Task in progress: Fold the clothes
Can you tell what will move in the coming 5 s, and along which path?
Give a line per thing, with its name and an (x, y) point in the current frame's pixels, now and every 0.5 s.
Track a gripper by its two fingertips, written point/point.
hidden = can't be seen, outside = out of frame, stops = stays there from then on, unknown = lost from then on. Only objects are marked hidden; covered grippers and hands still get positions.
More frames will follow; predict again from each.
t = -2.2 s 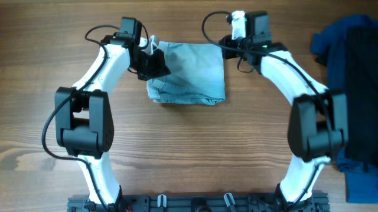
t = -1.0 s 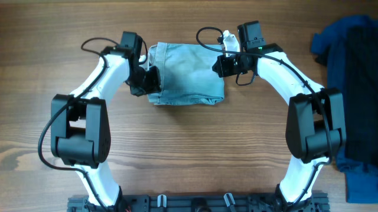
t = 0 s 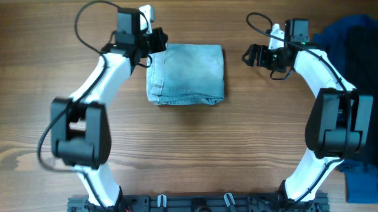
folded light blue denim shorts: (186, 74) (186, 74) (186, 74) (186, 74) (186, 74) (186, 74) (186, 74) (185, 74) (165, 32) (86, 27) (69, 48)
robot's left gripper: (167, 38)/(168, 38) (164, 46)/(164, 46) (153, 34)/(165, 30) (133, 54)/(159, 49) (139, 72)/(163, 70) (147, 77)/(171, 76) (155, 78)/(165, 77) (160, 76)/(162, 75) (149, 25)/(150, 25) (67, 27)/(68, 25) (46, 59)/(47, 57)
robot's right gripper: (244, 58)/(266, 63) (251, 57)/(273, 62) stops

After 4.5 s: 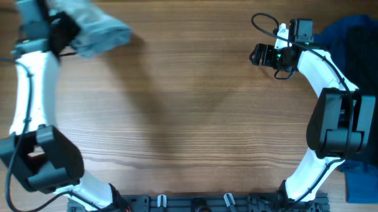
folded light blue denim shorts: (86, 27) (69, 48) (68, 55) (70, 59) (72, 62) stops
robot's left gripper: (67, 27)/(68, 25) (46, 59)/(47, 57) (53, 77)/(54, 75) (63, 88)/(63, 85) (65, 88)/(66, 80) (66, 96)/(70, 69) (58, 65)/(58, 65) (80, 84)/(80, 84) (89, 79)/(89, 79) (103, 51)/(103, 51) (115, 55)/(135, 41)

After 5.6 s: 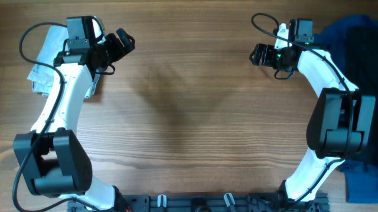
robot's left gripper: (113, 55)/(134, 40) (113, 55)/(133, 40) (112, 55)/(133, 41) (112, 56)/(133, 41) (112, 56)/(133, 41) (112, 56)/(133, 41) (112, 56)/(133, 41) (112, 56)/(133, 41) (112, 56)/(133, 41) (112, 56)/(133, 41) (105, 52)/(128, 36)
robot's right gripper: (251, 57)/(274, 62) (249, 53)/(272, 57) (237, 28)/(270, 20) (282, 79)/(328, 56) (277, 127)/(317, 110) (273, 111)/(309, 101) (268, 106)/(299, 102) (264, 110)/(293, 107) stops

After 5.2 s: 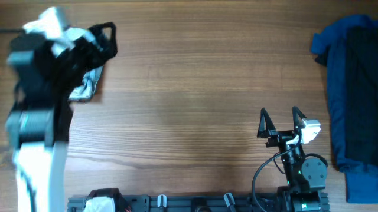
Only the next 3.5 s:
robot's left gripper: (85, 40)/(112, 26) (64, 90)/(98, 85) (100, 118)/(126, 113) (98, 109)/(124, 108) (100, 111)/(129, 110) (102, 111)/(133, 114) stops

